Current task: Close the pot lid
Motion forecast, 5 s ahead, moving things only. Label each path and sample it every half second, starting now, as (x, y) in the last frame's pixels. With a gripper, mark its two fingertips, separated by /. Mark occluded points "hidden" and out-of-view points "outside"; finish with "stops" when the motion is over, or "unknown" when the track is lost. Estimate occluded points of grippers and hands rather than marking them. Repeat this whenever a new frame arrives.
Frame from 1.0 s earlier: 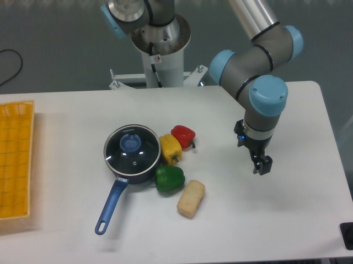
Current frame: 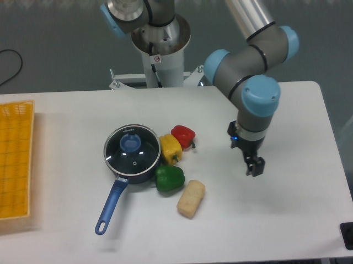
gripper: (252, 172)/(236, 147) (223, 173)/(210, 147) (187, 168)/(176, 142) (145, 165)/(136, 139) (141, 156)/(132, 130) (140, 156)/(132, 130) (138, 156)/(130, 130) (136, 159)/(128, 133) (135, 157)/(128, 136) (134, 155)/(129, 138) (134, 155)/(129, 139)

